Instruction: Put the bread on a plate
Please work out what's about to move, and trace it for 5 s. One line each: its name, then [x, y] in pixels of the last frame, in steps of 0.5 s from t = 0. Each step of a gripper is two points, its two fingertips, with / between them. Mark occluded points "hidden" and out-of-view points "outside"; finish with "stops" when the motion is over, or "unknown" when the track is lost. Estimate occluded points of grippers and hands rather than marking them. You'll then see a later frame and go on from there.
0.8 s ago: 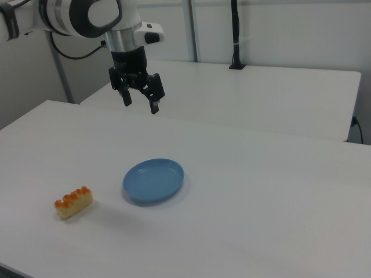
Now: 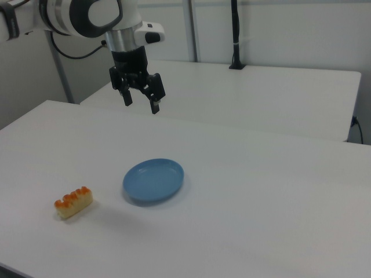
gripper: [155, 112]/[130, 105] [152, 112]/[127, 105] [150, 112]/[125, 105] [131, 118]/[106, 113] [108, 134]/[81, 130] [93, 151]/[68, 147] [80, 173]/[57, 168] [73, 190]/[50, 185] [75, 198]/[54, 192] [76, 202]/[57, 196] [74, 202]/[62, 199]

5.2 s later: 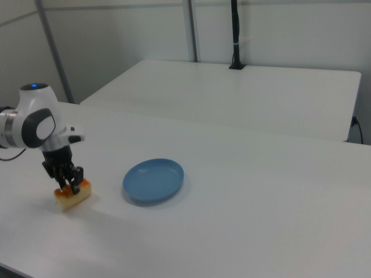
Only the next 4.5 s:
bread with orange topping: [73, 194] [83, 171] [100, 160] [123, 160] [142, 161] [143, 169] [143, 176] stops
gripper: [75, 194]/[64, 190] [88, 160]/[77, 157] [111, 155]/[100, 151] [133, 157]/[122, 154] [149, 159]/[137, 155] [159, 160]/[140, 154] [155, 136]/[135, 131] [133, 115]/[109, 112] [131, 117]/[106, 114] [133, 118]/[108, 115]

